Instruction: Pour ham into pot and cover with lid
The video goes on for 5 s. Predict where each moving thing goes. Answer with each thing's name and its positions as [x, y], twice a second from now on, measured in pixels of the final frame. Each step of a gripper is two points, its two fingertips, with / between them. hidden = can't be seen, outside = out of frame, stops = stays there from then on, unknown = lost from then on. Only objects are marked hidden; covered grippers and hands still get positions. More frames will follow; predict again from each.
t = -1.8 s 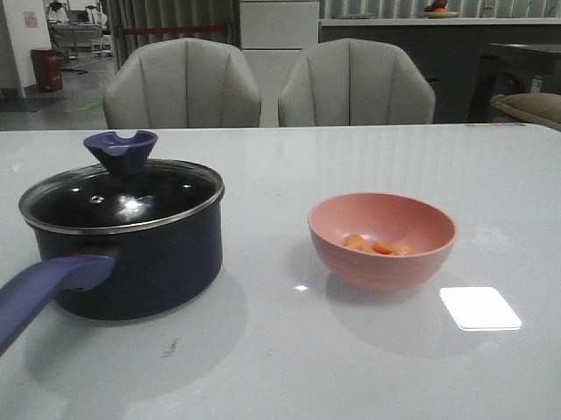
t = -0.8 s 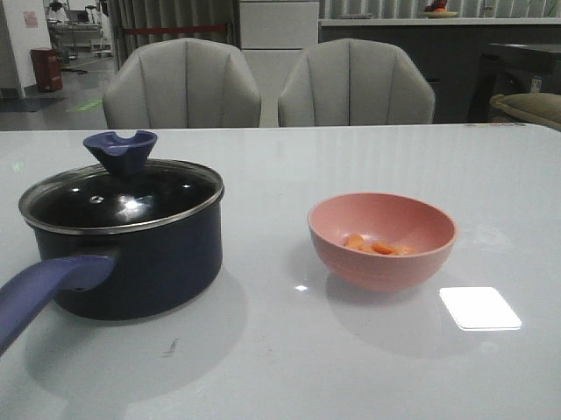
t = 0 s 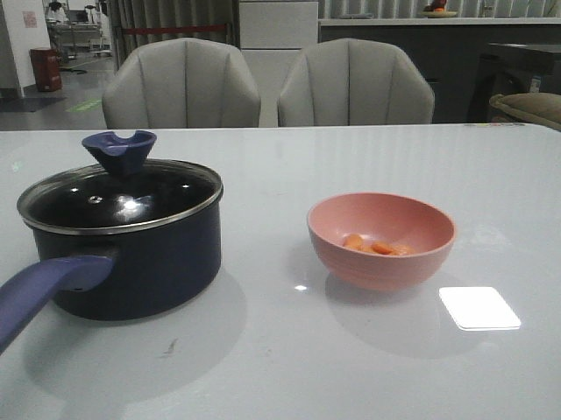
robot's left gripper: outside outside outside outside/[48, 142] [129, 143]/[197, 142] [156, 180]/[221, 182] [165, 202]/[212, 205] [150, 169]/[198, 172] outside/[8, 167] outside outside

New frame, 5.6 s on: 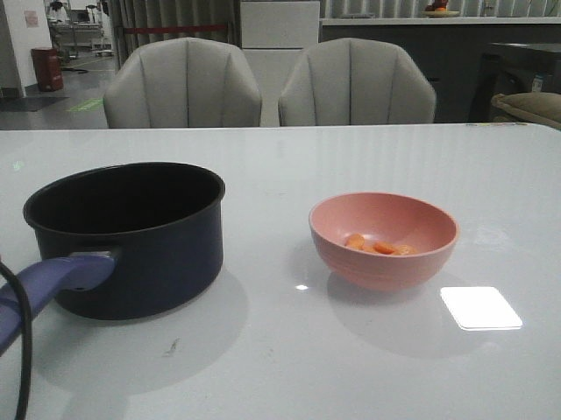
pink bowl: [383, 240] [383, 240] [383, 240] [383, 240] [383, 240] [383, 240] [383, 240] [380, 237] [377, 235] [317, 173] [199, 95]
orange ham slices: [379, 249] [379, 249] [379, 249] [379, 249] [379, 249] [379, 249] [379, 248] [376, 247] [373, 246] [315, 186] [200, 125]
robot's left gripper: outside/[1, 254] outside/[8, 89] outside outside outside stops
robot's right gripper: outside outside outside outside outside outside [543, 121]/outside [418, 175]/[460, 183] [425, 205]/[441, 208] [404, 164]/[419, 167] [251, 43]/[266, 43]

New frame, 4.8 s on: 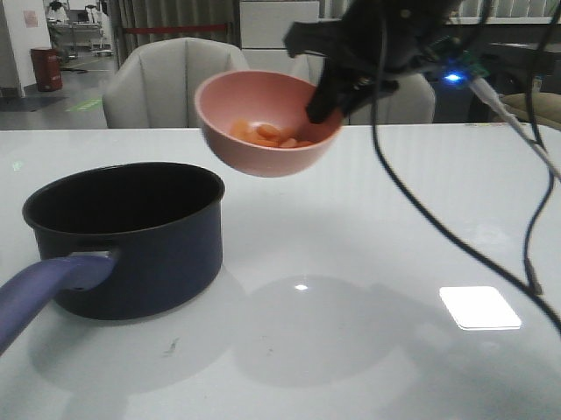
pink bowl: [268, 123] [129, 70] [125, 81] [136, 91] [114, 91] [118, 100] [180, 74] [338, 120] [404, 202] [425, 233] [430, 237]
orange ham slices: [267, 136] [134, 117] [140, 137] [155, 151] hidden hidden hidden hidden hidden hidden hidden
robot's right gripper: [322, 83]/[336, 86] outside [161, 18]/[175, 5] [170, 4]/outside outside [178, 29]/[195, 21] outside [388, 58]/[403, 57] [447, 163]/[462, 162] [459, 188]/[489, 187] [488, 66]/[526, 64]

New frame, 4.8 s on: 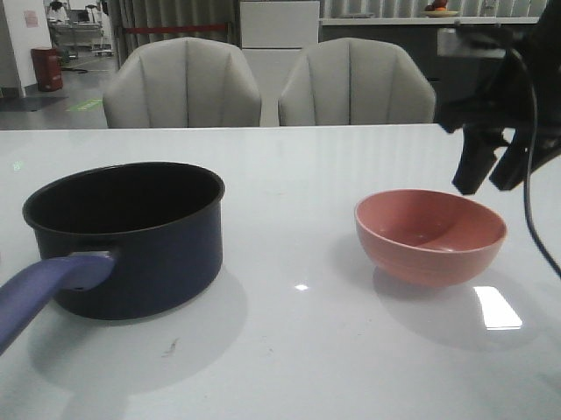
glass lid with blue knob: hidden hidden hidden hidden hidden hidden hidden hidden hidden [0, 234] [8, 128]
robot's left gripper: outside outside outside outside outside outside outside outside outside outside outside/[13, 158]
robot's right gripper: [467, 155]/[502, 153] outside outside stops

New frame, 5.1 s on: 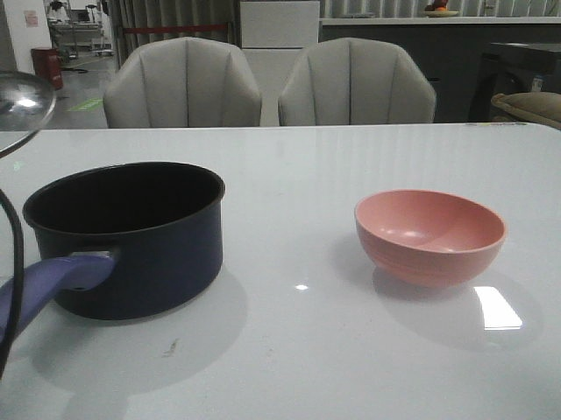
glass lid with blue knob: [9, 110] [109, 118] [119, 161] [121, 180] [118, 184] [123, 186] stops
robot's left gripper: outside/[33, 142] [148, 130]/[192, 134] [161, 174]/[204, 180] [164, 185]/[205, 193] [170, 186]/[214, 194] [179, 196]/[224, 203] [166, 167]/[217, 177] [8, 88]/[73, 88] outside outside outside

